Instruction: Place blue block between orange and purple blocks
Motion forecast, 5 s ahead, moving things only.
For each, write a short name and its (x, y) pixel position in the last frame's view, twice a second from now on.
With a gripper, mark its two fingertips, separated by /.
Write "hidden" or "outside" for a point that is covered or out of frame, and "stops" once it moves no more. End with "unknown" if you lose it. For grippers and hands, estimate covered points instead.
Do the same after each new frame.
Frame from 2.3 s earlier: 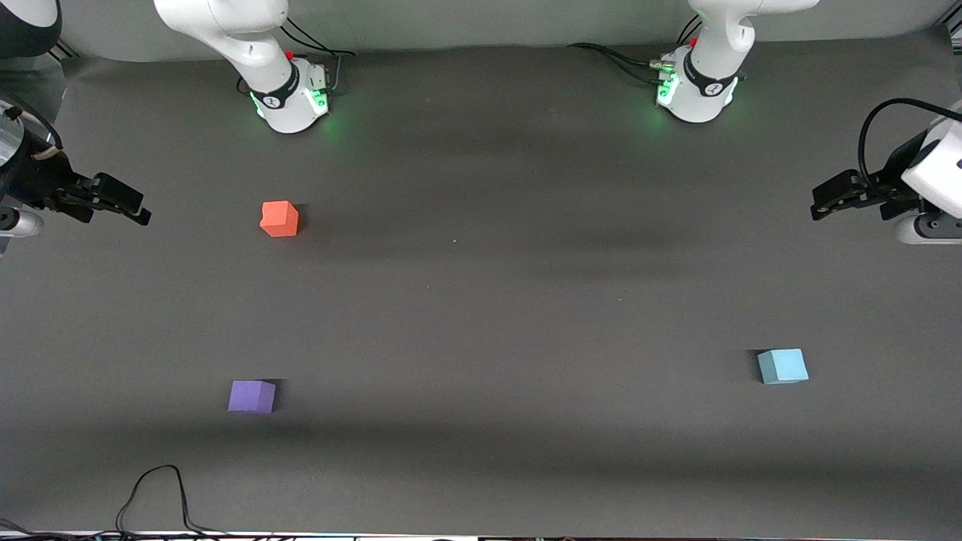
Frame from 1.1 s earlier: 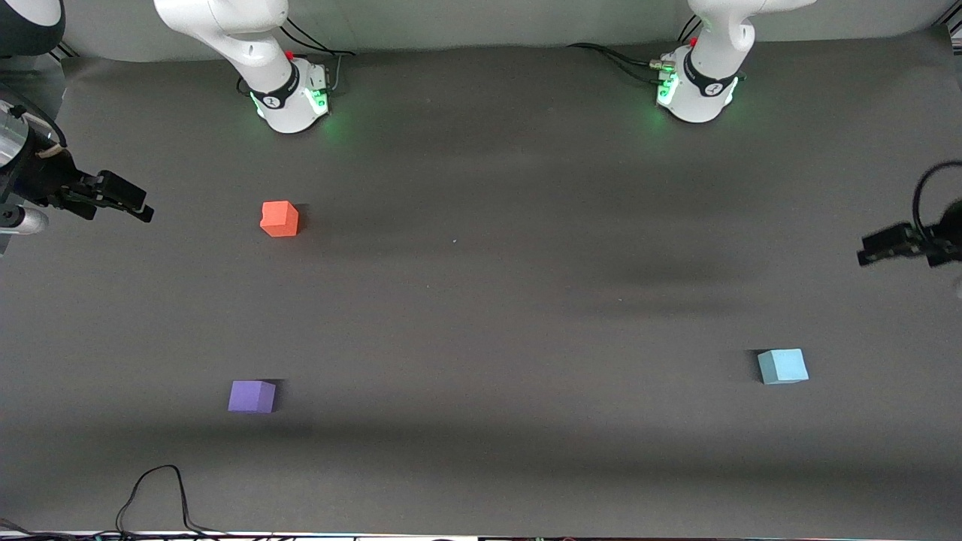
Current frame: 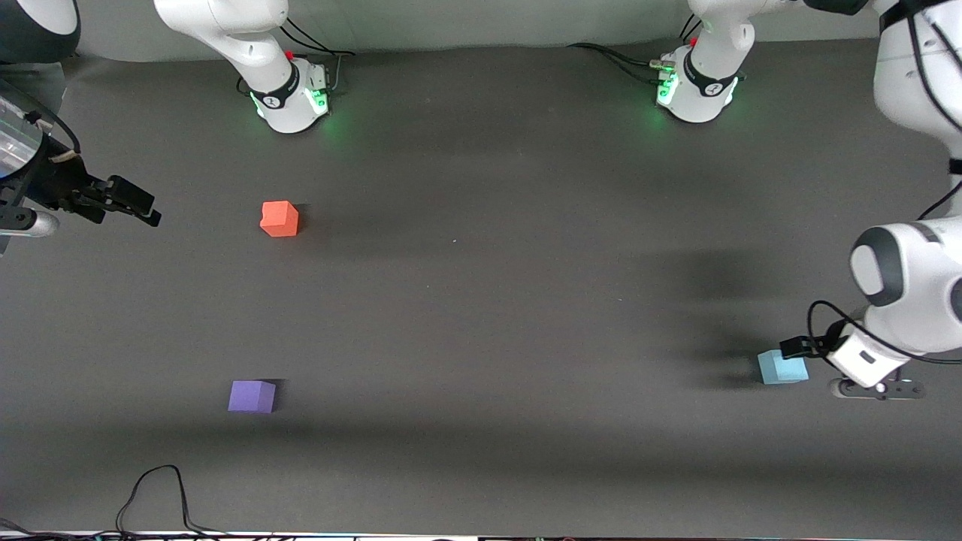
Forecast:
light blue block: (783, 365) (783, 365) (783, 366) (793, 369) (792, 355) hidden hidden hidden hidden (461, 278) (461, 278)
robot's left gripper: (787, 354)/(834, 355) (761, 360)/(804, 361) (764, 362)/(797, 363) (776, 366)/(802, 366) (799, 349)/(828, 350) (613, 312)/(641, 310) (466, 271)/(491, 270) (450, 275)/(472, 275) (445, 284)/(480, 283) (525, 319)/(573, 312) (712, 330)/(763, 323)
robot's right gripper: (104, 218)/(156, 221) (110, 217)/(161, 221) (113, 217)/(163, 220) (113, 219)/(163, 222) (113, 219)/(163, 222) (113, 219)/(163, 222) (113, 219)/(164, 222) (117, 220)/(168, 222) (141, 220)/(193, 221) (242, 232)/(294, 230) (362, 260)/(409, 254)

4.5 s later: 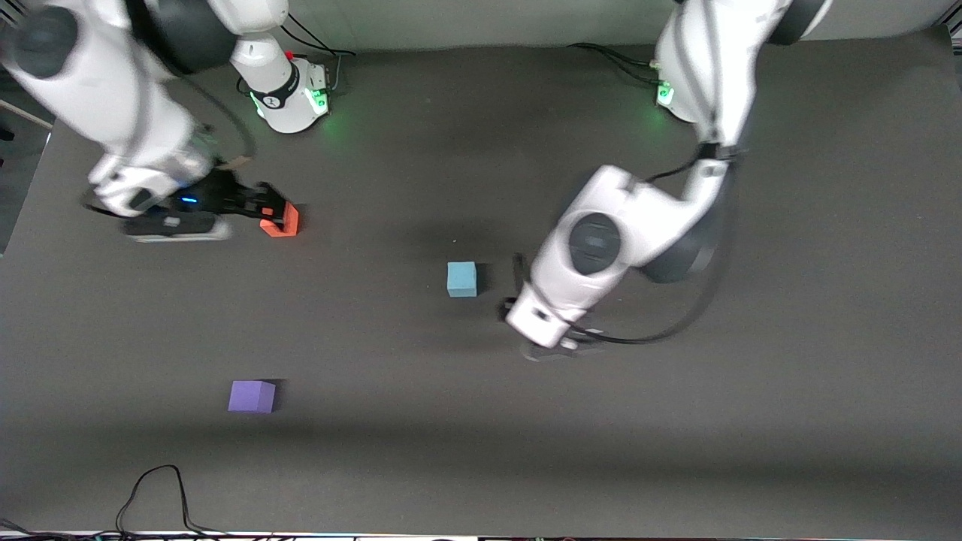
light blue block: (461, 278) (461, 278) (461, 278) (461, 278) (461, 278) (445, 286) (373, 292) (283, 294) (271, 298) stops
robot's left gripper: (513, 318)/(560, 310) (699, 330)/(749, 324) (805, 280)/(865, 278) (821, 244)/(886, 242) (828, 228)/(896, 229) stops
robot's right gripper: (229, 230)/(281, 228) (357, 258)/(405, 251) (429, 272)/(471, 270) (439, 277)/(479, 275) (442, 277)/(476, 275) (440, 286)/(463, 286) (371, 284)/(397, 286) (248, 289)/(272, 289) (253, 299)/(274, 298) (250, 298)/(278, 298) (220, 304)/(261, 304)

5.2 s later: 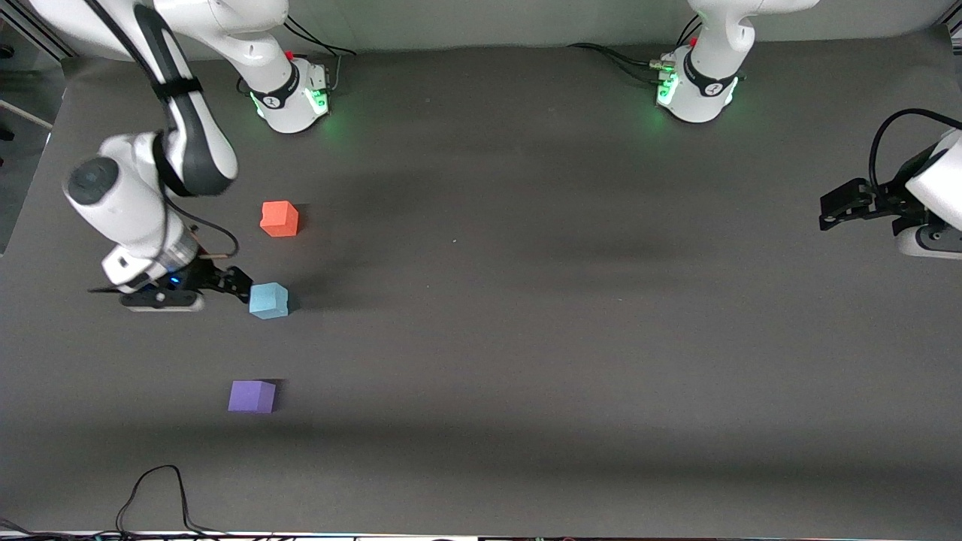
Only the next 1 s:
robot's right gripper: (201, 299)/(244, 299) (139, 250)/(189, 252) (107, 198)/(161, 198)

